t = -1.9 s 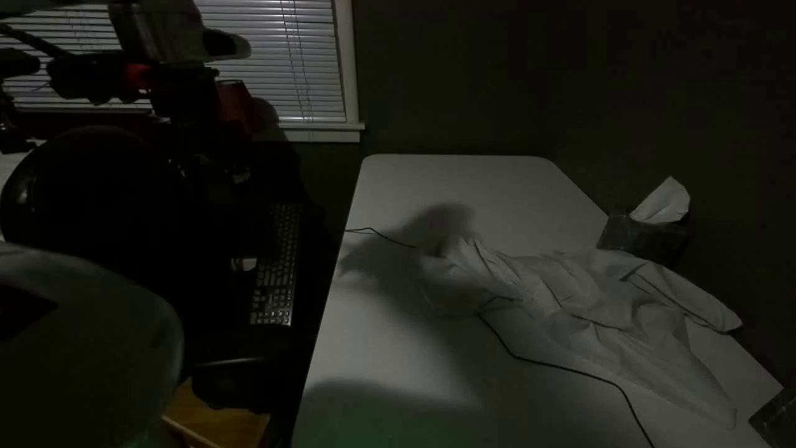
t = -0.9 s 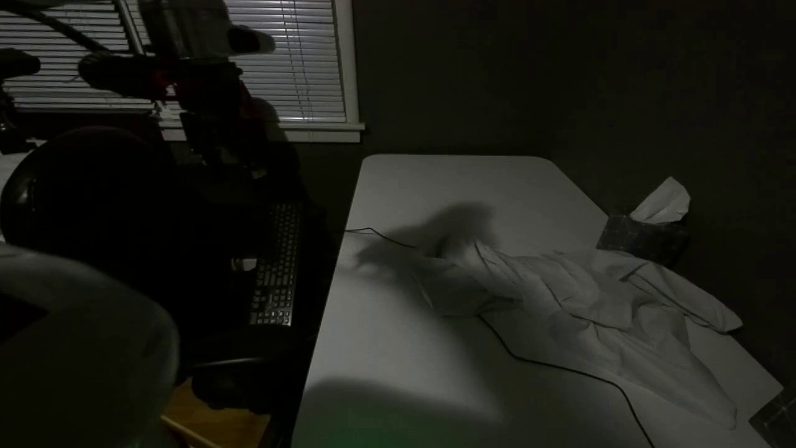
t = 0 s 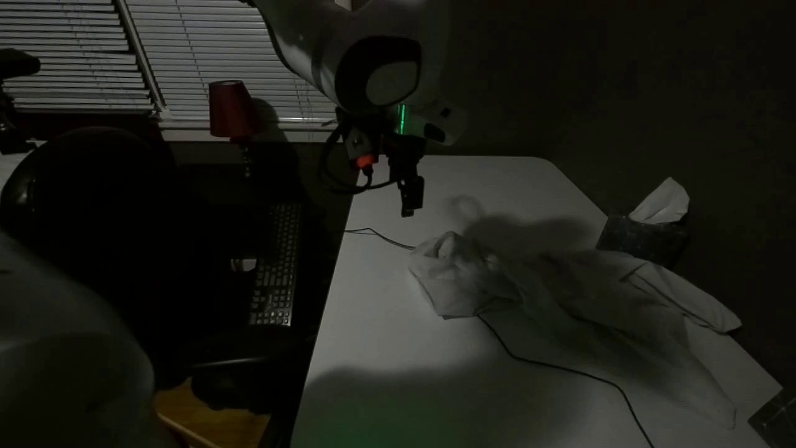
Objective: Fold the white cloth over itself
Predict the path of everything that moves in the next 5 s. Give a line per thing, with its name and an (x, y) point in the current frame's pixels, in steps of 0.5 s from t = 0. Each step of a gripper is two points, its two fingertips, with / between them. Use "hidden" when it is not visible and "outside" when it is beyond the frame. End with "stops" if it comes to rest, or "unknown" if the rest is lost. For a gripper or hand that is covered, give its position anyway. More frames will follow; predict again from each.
white cloth: (587, 307) (587, 307) (587, 307) (587, 307) (587, 308) (587, 308) (582, 306) (568, 298) (555, 291) (491, 264) (428, 246)
gripper: (407, 214)/(394, 183) (421, 227)/(421, 199) (423, 228)/(424, 201) (429, 237)/(432, 212) (430, 249)/(433, 227) (435, 262)/(439, 241) (433, 270)/(436, 261) (439, 260)/(439, 260) (440, 213)/(441, 213) (406, 161)/(406, 160) (339, 154)/(339, 153)

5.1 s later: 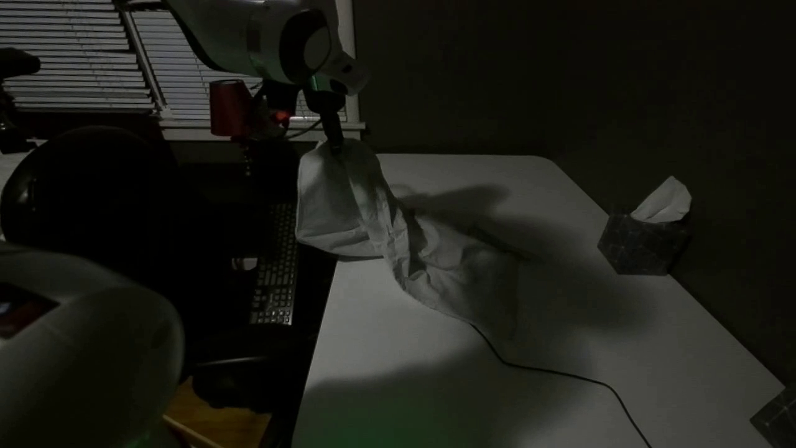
white cloth: (412, 243) (424, 247) (437, 255) (441, 269) (454, 277) stops
gripper: (337, 153)/(337, 152) (402, 161)/(402, 160) (456, 207)/(457, 206) (470, 265)/(471, 264) (496, 292)/(501, 288) (477, 266)/(490, 251) (436, 247)/(440, 228) (416, 252)/(413, 234) (404, 256)/(396, 239) (383, 271)/(363, 258) (388, 283)/(359, 278)

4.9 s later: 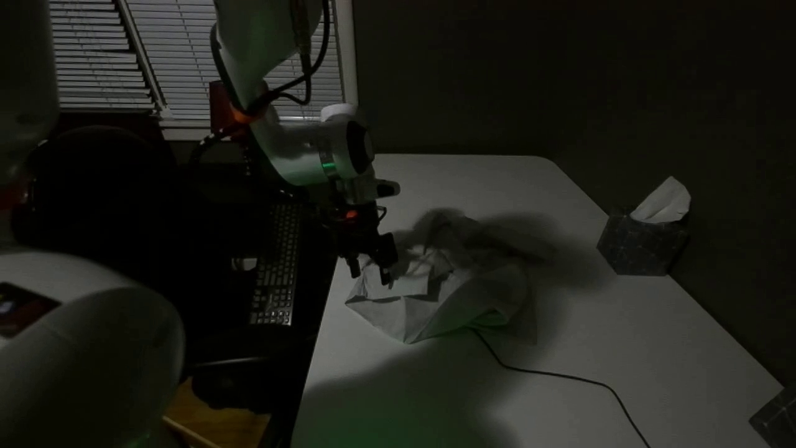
white cloth: (454, 279) (454, 279) (455, 278) (456, 276) (463, 270) (467, 268) (475, 265) (490, 266) (494, 273) stops
gripper: (386, 282)/(358, 276) (383, 287)/(364, 287) (377, 280)/(376, 280) (375, 269)/(374, 269) (415, 203)/(414, 203) (436, 177)/(435, 177) (475, 165)/(474, 165) (508, 176)/(507, 176) (527, 208)/(526, 207) (541, 222)/(535, 220) (539, 185)/(520, 183)

